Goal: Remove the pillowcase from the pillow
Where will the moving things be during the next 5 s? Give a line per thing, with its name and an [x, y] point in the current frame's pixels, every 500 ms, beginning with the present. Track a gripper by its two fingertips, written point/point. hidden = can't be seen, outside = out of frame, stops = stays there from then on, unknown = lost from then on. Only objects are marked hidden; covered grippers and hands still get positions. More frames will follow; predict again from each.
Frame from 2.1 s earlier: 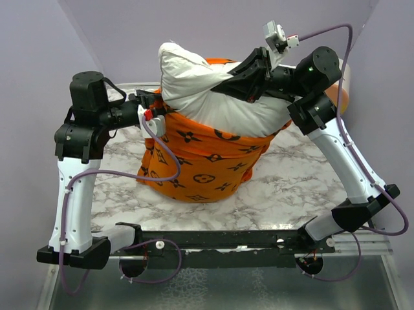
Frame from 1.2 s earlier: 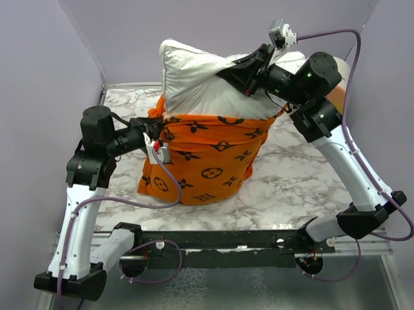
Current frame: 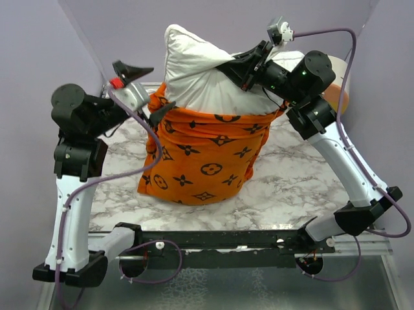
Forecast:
white pillow: [212, 115] [210, 115] [208, 115] [207, 115] [204, 115] [204, 115] [204, 116] [206, 121] [206, 120] [205, 116] [211, 119]
orange patterned pillowcase: [202, 149] [202, 149] [201, 150] [201, 150] [199, 149] [199, 150] [199, 150] [198, 156] [196, 156] [197, 151] [201, 150]
robot's left gripper: [156, 69]/[177, 101] [174, 41]/[187, 56] [177, 45]/[177, 46] [177, 47]/[177, 47] [177, 49]/[178, 50] [178, 51]/[178, 52] [178, 51]/[178, 52] [179, 49]/[179, 50] [176, 40]/[177, 41] [178, 27]/[179, 28] [218, 54]/[219, 55]
robot's right gripper: [216, 62]/[216, 61] [185, 67]/[187, 63] [266, 87]/[279, 79] [264, 98]/[271, 101] [264, 92]/[270, 98] [255, 94]/[261, 101] [253, 105]/[254, 106] [258, 133]/[258, 133] [260, 144]/[262, 144] [279, 82]/[299, 64] [212, 75]/[223, 51]

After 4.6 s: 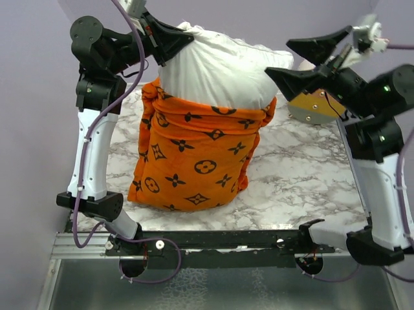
white pillow: [206, 116] [213, 120] [220, 124] [226, 127] [227, 126] [230, 122] [238, 115] [245, 110] [246, 114] [271, 84] [228, 85]
orange patterned pillowcase: [197, 151] [202, 149] [206, 147] [210, 146] [212, 145] [215, 141] [216, 136] [215, 134] [213, 137] [255, 110] [222, 109]
robot's left gripper: [191, 33]/[192, 33] [220, 55]/[221, 56] [141, 74]/[160, 89] [128, 143]/[137, 155] [137, 161]/[141, 176] [143, 173]/[143, 173] [127, 159]/[127, 160] [115, 164]/[116, 164] [107, 168]/[108, 169] [132, 84]/[146, 108] [167, 42]/[183, 70]
robot's right gripper: [267, 66]/[286, 41] [211, 74]/[220, 54] [254, 66]/[255, 65] [253, 67]/[253, 66] [256, 66]/[257, 65] [258, 60]/[259, 59] [286, 40]/[288, 40] [294, 52]/[295, 52] [289, 60]/[290, 60] [269, 5]/[270, 5] [179, 74]/[180, 73]

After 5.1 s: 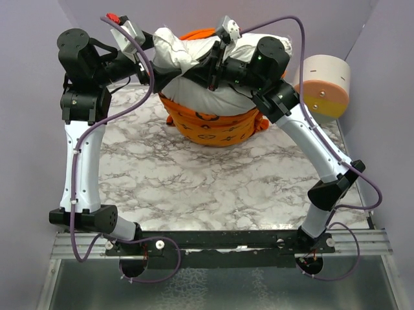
white pillow: [219, 85] [223, 86] [219, 81] [206, 74] [181, 81] [171, 84] [175, 78] [171, 75] [166, 77] [162, 77] [162, 74]
orange patterned pillowcase: [215, 108] [217, 111] [219, 112] [212, 106] [201, 111] [198, 111] [194, 104] [191, 102] [186, 105] [182, 105] [187, 102]
robot's left gripper: [165, 41]/[182, 69] [177, 66]/[178, 68] [163, 52]/[164, 54] [137, 33]/[164, 57] [148, 30]/[173, 64] [174, 54]/[175, 56] [172, 25]/[173, 26] [166, 18]/[168, 20] [163, 20]/[164, 22] [157, 15]/[158, 17] [143, 0]/[144, 1]
robot's right gripper: [178, 73]/[178, 71] [188, 84]/[196, 66] [255, 104]/[273, 86] [227, 70]/[228, 69] [181, 83]/[181, 82] [180, 95]/[186, 84] [248, 129]/[264, 117] [245, 153]/[261, 142] [239, 146]/[252, 134] [236, 148]/[237, 147] [247, 151]/[248, 151]

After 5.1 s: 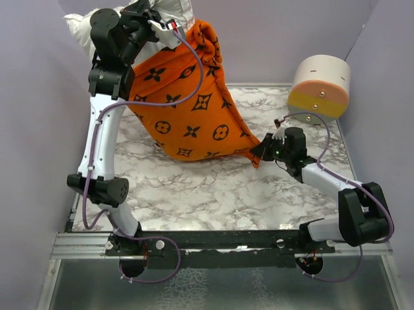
white pillow: [162, 74] [170, 71] [168, 70] [233, 107] [241, 119] [239, 120] [236, 120] [224, 115] [218, 113] [211, 112] [196, 111]
orange patterned pillowcase: [188, 101] [197, 94] [198, 97] [248, 125] [256, 133] [255, 134] [251, 134] [237, 129] [231, 125] [226, 122] [212, 120]
robot's left gripper: outside outside outside/[103, 1] outside [145, 36]/[168, 65] [167, 73]/[184, 80] [169, 98]/[181, 99] [161, 104]/[161, 104] [117, 94]/[133, 99] [139, 103]/[151, 102] [129, 107]/[130, 107]
robot's right gripper: [252, 150]/[252, 150] [275, 145]/[276, 145] [295, 144]/[296, 144] [316, 167]/[316, 168] [310, 147]/[319, 165] [316, 136]/[328, 155] [308, 144]/[319, 162] [290, 135]/[302, 152] [278, 123]/[293, 138] [275, 120]/[291, 133] [255, 114]/[272, 124]

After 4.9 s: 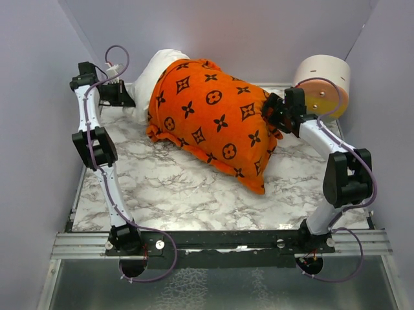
white pillow: [197, 110] [191, 114] [191, 114] [189, 113] [187, 111] [185, 107] [188, 105] [192, 104] [161, 116] [157, 120] [162, 121]
orange patterned pillowcase: [213, 120] [210, 121] [210, 121] [208, 120] [207, 117] [206, 113] [208, 110] [213, 109] [176, 122] [172, 126] [175, 126]
robot's left gripper: [136, 105]/[137, 104] [119, 114]/[119, 114] [116, 113]/[116, 113] [114, 106]/[114, 106] [112, 104]/[113, 104] [108, 97]/[109, 97] [111, 97]/[111, 97] [110, 94]/[111, 95] [82, 93]/[82, 94] [87, 101]/[87, 101] [94, 110]/[95, 110]
robot's right gripper: [256, 114]/[273, 125] [274, 123]/[293, 135] [263, 175]/[280, 183] [243, 181]/[260, 184] [249, 174]/[250, 174] [265, 168]/[266, 168] [280, 161]/[281, 161] [295, 157]/[296, 157] [303, 141]/[320, 158] [249, 139]/[265, 151] [236, 135]/[249, 149]

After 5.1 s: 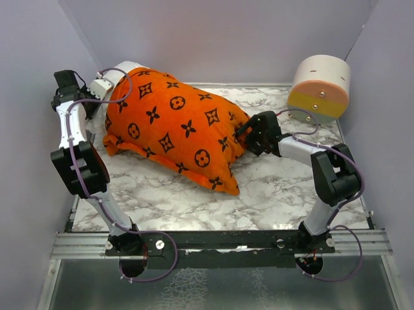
white pillow: [163, 121] [164, 120] [170, 119] [178, 122] [184, 123] [190, 123] [188, 124] [184, 125] [180, 126] [165, 121] [162, 119]
orange patterned pillowcase: [176, 126] [179, 125] [187, 126] [198, 130] [206, 132] [213, 130] [212, 131] [211, 133] [209, 134] [188, 129] [182, 125]
robot's left gripper: [93, 111]/[94, 111] [87, 106]/[87, 106] [88, 100]/[89, 100] [98, 101]/[99, 101] [75, 88]/[95, 101] [114, 64]/[134, 75] [133, 90]/[146, 86] [137, 85]/[138, 85] [118, 85]/[118, 85] [107, 86]/[107, 86] [104, 87]/[105, 88]
robot's right gripper: [236, 132]/[247, 147] [246, 133]/[246, 134] [280, 133]/[280, 133] [301, 148]/[302, 149] [303, 146]/[303, 147] [299, 132]/[299, 133] [296, 133]/[297, 134] [298, 133]/[298, 133] [308, 145]/[308, 145] [314, 131]/[319, 146] [260, 162]/[276, 165]

